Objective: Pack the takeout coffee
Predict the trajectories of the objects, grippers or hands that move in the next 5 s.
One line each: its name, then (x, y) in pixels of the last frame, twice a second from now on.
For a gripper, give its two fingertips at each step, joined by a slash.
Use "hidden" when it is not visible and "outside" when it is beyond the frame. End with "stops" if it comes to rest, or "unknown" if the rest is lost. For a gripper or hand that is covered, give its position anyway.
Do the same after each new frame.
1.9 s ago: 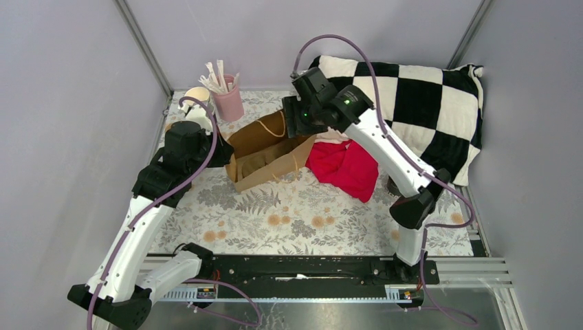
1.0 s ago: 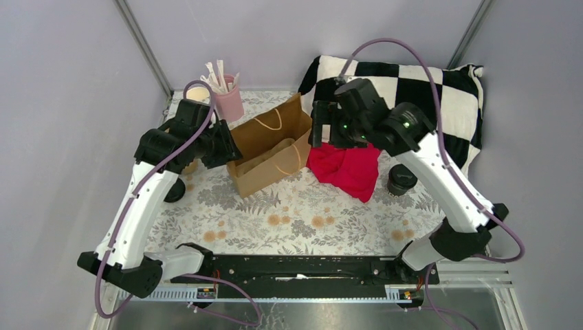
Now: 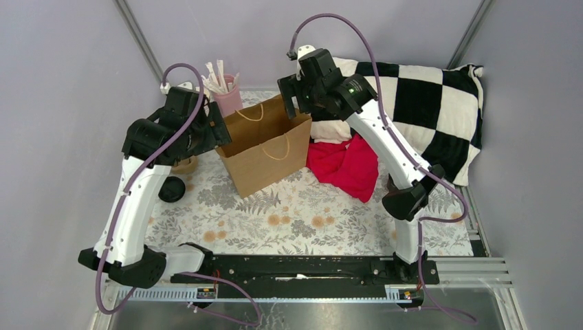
brown paper bag: (265, 144) (266, 143) (266, 142) (267, 142) (265, 144) (263, 149) (261, 152) (256, 157) (256, 155) (259, 155) (261, 151)
robot's left gripper: (200, 148)/(227, 138) (203, 147)/(230, 138) (223, 119)/(241, 115) (260, 131)/(269, 130) (264, 113)/(275, 111) (255, 97)/(263, 93) (262, 85)/(264, 83) (258, 102)/(261, 96) (252, 97)/(254, 93) (254, 107)/(257, 105) (253, 105)/(274, 88)
robot's right gripper: (287, 109)/(311, 100) (296, 107)/(296, 107) (304, 108)/(304, 108) (305, 107)/(305, 107) (302, 113)/(302, 113) (305, 122)/(305, 122) (304, 125)/(304, 125) (297, 132)/(297, 132) (298, 131)/(298, 131) (299, 132)/(299, 132) (304, 128)/(304, 128)

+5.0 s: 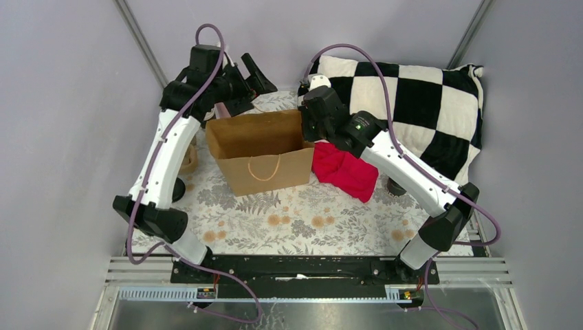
robot's left gripper: (253, 104)/(274, 87) (244, 124)/(264, 109) (201, 141)/(224, 129) (194, 140)/(221, 127) (198, 143)/(225, 130) (195, 137)/(225, 127) stops
robot's right gripper: (304, 128)/(304, 128) (306, 127)/(306, 127) (301, 128)/(323, 124) (375, 144)/(410, 144) (397, 164)/(426, 173) (395, 175)/(423, 182) (392, 174)/(419, 180) stops

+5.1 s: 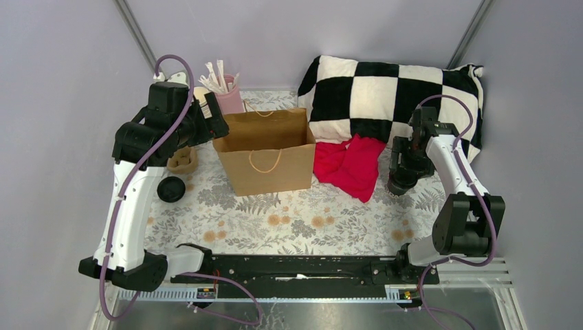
black lidded coffee cup: (401, 180) (400, 164) (359, 107) (300, 119) (277, 141) (274, 144) (269, 146) (264, 146) (265, 147) (261, 151) (255, 145)
robot's left gripper: (196, 136)/(226, 126) (187, 139)/(217, 127) (195, 141)/(218, 132) (217, 139)/(219, 138) (224, 137)/(224, 137) (223, 145)/(223, 145) (223, 155)/(223, 155) (223, 162)/(223, 162) stops
robot's right gripper: (393, 173)/(417, 177) (394, 158)/(418, 164) (369, 105)/(387, 108) (307, 117)/(324, 107) (285, 148)/(300, 126) (290, 149)/(306, 125) (274, 152)/(290, 128) (268, 152)/(281, 126) (265, 154)/(277, 130) (266, 158)/(280, 134) (258, 156)/(270, 132)

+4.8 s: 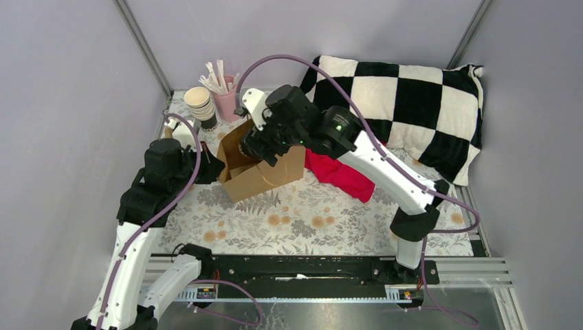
brown paper bag: (261, 159) (260, 158) (260, 156) (261, 155) (261, 153) (261, 154) (260, 162) (258, 169) (257, 174) stops
robot's left gripper: (224, 163)/(224, 163) (225, 164)/(225, 164) (226, 165)/(226, 165) (227, 164)/(227, 164) (227, 165)/(227, 165) (222, 161)/(222, 161) (217, 151)/(217, 151) (215, 164)/(215, 164) (215, 172)/(216, 172) (209, 178)/(217, 176) (213, 180)/(213, 179)
robot's right gripper: (258, 153)/(272, 129) (257, 155)/(269, 131) (253, 150)/(267, 126) (250, 149)/(264, 126) (254, 151)/(267, 128) (263, 156)/(276, 135) (264, 178)/(278, 156) (269, 181)/(283, 159) (274, 182)/(285, 159) (270, 194)/(282, 171) (267, 193)/(278, 171)

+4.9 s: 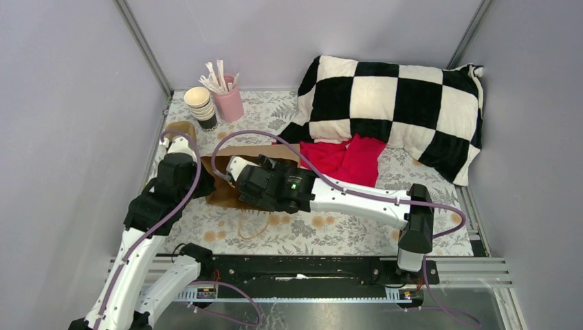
robot's left gripper: (212, 178)/(213, 178) (221, 189)/(222, 189) (223, 191)/(223, 191) (224, 189)/(224, 189) (225, 189)/(225, 189) (228, 190)/(228, 190) stops
robot's right gripper: (268, 193)/(280, 170) (265, 191)/(277, 170) (272, 180)/(284, 159) (276, 173)/(286, 152) (278, 179)/(284, 155) (280, 185)/(282, 161) (282, 184)/(279, 160) (278, 185)/(273, 162) (284, 174)/(281, 152) stops

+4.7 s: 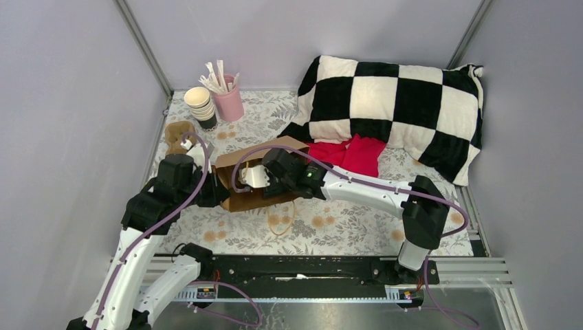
brown paper bag: (261, 174) (261, 173) (260, 172) (260, 171) (263, 172) (261, 173) (255, 172) (251, 171) (250, 170) (248, 169) (243, 168)
robot's left gripper: (230, 193)/(230, 193) (231, 194)/(231, 194) (231, 194)/(231, 194) (234, 194)/(234, 194) (240, 196)/(240, 196) (237, 198)/(237, 198) (222, 187)/(222, 187) (196, 174)/(213, 172) (186, 172)/(206, 170) stops
robot's right gripper: (282, 176)/(279, 153) (282, 173)/(280, 151) (276, 171)/(275, 149) (274, 171)/(273, 149) (278, 179)/(278, 157) (277, 187)/(276, 164) (268, 187)/(268, 164) (261, 187)/(262, 165) (255, 188)/(257, 166) (251, 186)/(255, 165) (249, 186)/(257, 162)

